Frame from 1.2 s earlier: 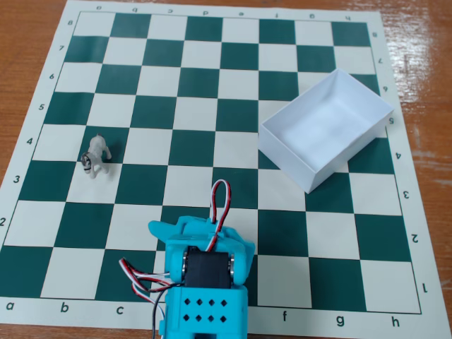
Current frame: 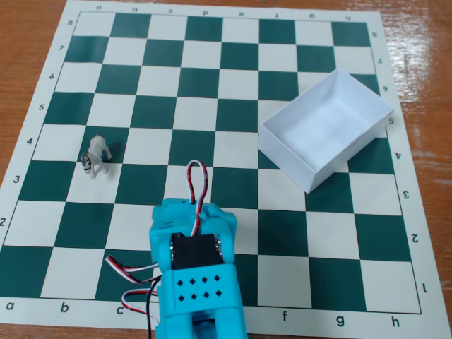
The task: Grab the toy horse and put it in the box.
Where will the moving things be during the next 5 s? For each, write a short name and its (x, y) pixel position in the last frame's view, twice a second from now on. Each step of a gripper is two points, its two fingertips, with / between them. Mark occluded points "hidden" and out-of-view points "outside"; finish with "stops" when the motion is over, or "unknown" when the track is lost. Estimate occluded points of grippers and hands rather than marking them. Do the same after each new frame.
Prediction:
white toy horse: (95, 155) (95, 155) (95, 155) (98, 153) (110, 143) (121, 133) (163, 124) (248, 116) (318, 113) (326, 126) (333, 139)
gripper: (199, 333)/(236, 333) (182, 311)/(225, 303) (168, 281)/(213, 271) (149, 247)/(192, 233) (144, 245)/(185, 229) (144, 241)/(150, 239) (168, 229)/(175, 228) (240, 221)/(246, 223) (288, 169)/(294, 172) (293, 163)/(318, 175) (231, 231)/(259, 240)

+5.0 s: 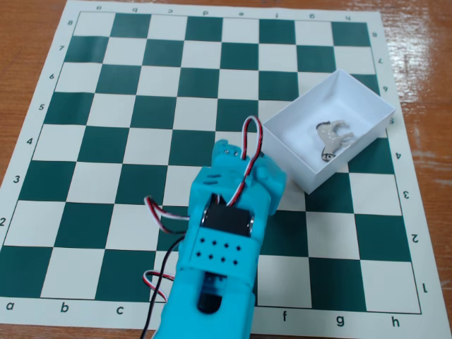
gripper: (231, 231)/(259, 240) outside outside stops

